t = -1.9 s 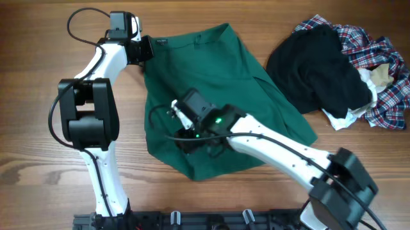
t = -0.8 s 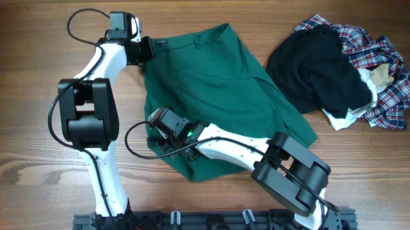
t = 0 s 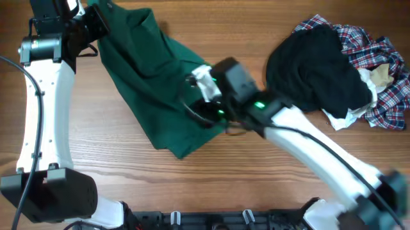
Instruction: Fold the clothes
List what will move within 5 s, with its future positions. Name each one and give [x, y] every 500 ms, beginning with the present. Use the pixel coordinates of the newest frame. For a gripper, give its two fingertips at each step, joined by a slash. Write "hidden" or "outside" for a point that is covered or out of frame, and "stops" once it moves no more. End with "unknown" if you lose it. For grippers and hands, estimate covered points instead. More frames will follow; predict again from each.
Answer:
green shorts: [164, 86] [165, 88] [165, 88] [158, 79] [133, 82] [121, 82] [123, 80] [142, 72] [160, 65] [168, 58] [182, 56]
robot's left gripper: [103, 19]/[103, 19] [107, 26]/[107, 26] [106, 26]/[106, 26] [94, 16]/[94, 16] [80, 15]/[80, 15] [82, 19]/[82, 19] [83, 22]/[83, 22] [86, 27]/[86, 27] [93, 54]/[93, 54] [67, 22]/[67, 22] outside
robot's right gripper: [183, 114]/[196, 105] [160, 118]/[171, 94] [172, 125]/[172, 125] [202, 104]/[203, 104] [181, 112]/[195, 99] [136, 138]/[154, 124] [137, 110]/[155, 87] [170, 134]/[171, 134] [206, 84]/[206, 83] [243, 14]/[244, 14] outside

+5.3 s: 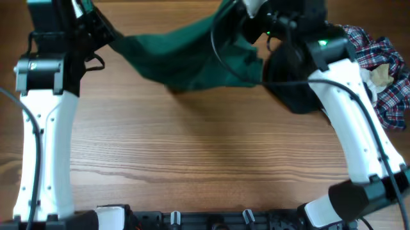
green shorts: [190, 54] [186, 78] [182, 101] [189, 116] [196, 122] [196, 118] stops
robot's left gripper: [100, 21]/[101, 21] [107, 93]/[107, 93] [111, 126]/[111, 126] [114, 145]/[114, 145] [130, 154]/[130, 154] [124, 142]/[136, 128] [116, 109]/[138, 88] [120, 106]/[143, 91] [133, 89]/[133, 89] stops
robot's right gripper: [228, 5]/[228, 5] [233, 78]/[234, 78] [232, 99]/[232, 99] [250, 138]/[250, 138] [244, 147]/[244, 147] [237, 126]/[250, 124] [238, 89]/[261, 84] [243, 67]/[264, 61] [243, 67]/[257, 62] [240, 69]/[260, 65] [245, 63]/[259, 61]

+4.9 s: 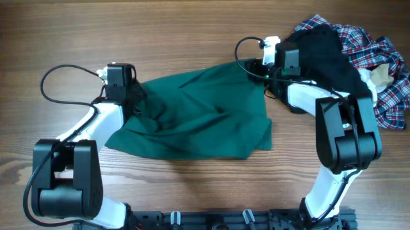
green shorts: [195, 115] [195, 115] [196, 119] [194, 125] [191, 128] [191, 128] [192, 128] [196, 128] [179, 123] [163, 121] [180, 126]
robot's left gripper: [132, 91]/[132, 91] [132, 92]/[132, 92] [128, 93]/[128, 93] [119, 126]/[119, 126] [115, 148]/[133, 134] [102, 135]/[129, 116] [105, 143]/[123, 125] [125, 134]/[127, 132] [106, 111]/[106, 111] [79, 93]/[79, 93] [173, 95]/[173, 95]
robot's right gripper: [246, 63]/[260, 61] [247, 67]/[252, 66] [253, 56]/[253, 56] [256, 109]/[256, 109] [258, 117]/[263, 117] [251, 116]/[270, 115] [241, 114]/[257, 109] [241, 111]/[257, 107] [242, 113]/[259, 109] [243, 112]/[260, 109] [242, 109]/[260, 106]

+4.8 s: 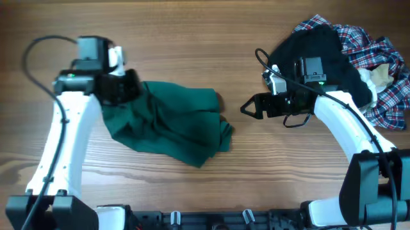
green shorts: [169, 122] [197, 132] [193, 132] [190, 127] [190, 127] [192, 127] [200, 127] stops
robot's left gripper: [138, 89]/[138, 89] [199, 111]/[199, 111] [181, 94]/[211, 89] [119, 90]/[148, 73] [117, 91]/[147, 75] [116, 95]/[146, 79] [116, 95]/[146, 79] [114, 98]/[144, 81] [113, 99]/[143, 82] [117, 103]/[147, 87] [133, 118]/[160, 106]
robot's right gripper: [242, 109]/[260, 106] [242, 109]/[260, 106] [242, 106]/[259, 102] [184, 106]/[198, 88] [183, 104]/[191, 94] [193, 112]/[193, 112] [241, 130]/[243, 130] [231, 101]/[231, 101] [209, 128]/[209, 128] [214, 93]/[228, 92] [255, 106]/[287, 106]

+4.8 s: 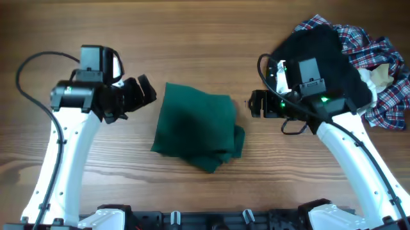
green shorts: [198, 127] [198, 127] [197, 121] [160, 81] [87, 66] [88, 60] stops
robot's left gripper: [125, 108]/[154, 93] [150, 126]/[174, 116] [176, 119]/[178, 118] [141, 73]/[142, 73] [62, 94]/[62, 93] [79, 81]/[79, 80] [81, 83]/[81, 69] [75, 113]/[79, 83] [65, 60]/[65, 60] [80, 69]/[80, 69] [56, 75]/[56, 75]
robot's right gripper: [250, 104]/[280, 104] [254, 104]/[286, 102] [255, 103]/[287, 99] [251, 105]/[282, 101] [247, 106]/[276, 102] [246, 105]/[276, 101] [246, 103]/[275, 99] stops

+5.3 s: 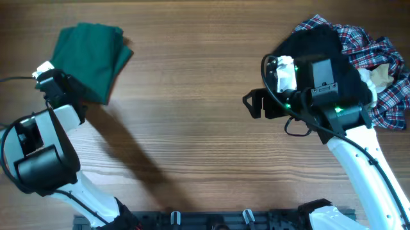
robot's left gripper: [64, 83]/[64, 83] [104, 80]/[126, 72] [122, 110]/[155, 120] [104, 106]/[140, 114] [109, 114]/[141, 117] [113, 123]/[142, 121] stops
robot's right gripper: [245, 100]/[274, 95] [244, 89]/[274, 82] [266, 73]/[302, 70] [266, 73]/[302, 70] [266, 73]/[302, 70] [266, 73]/[302, 70] [288, 75]/[330, 71] [300, 103]/[336, 100] [284, 119]/[318, 114] stops

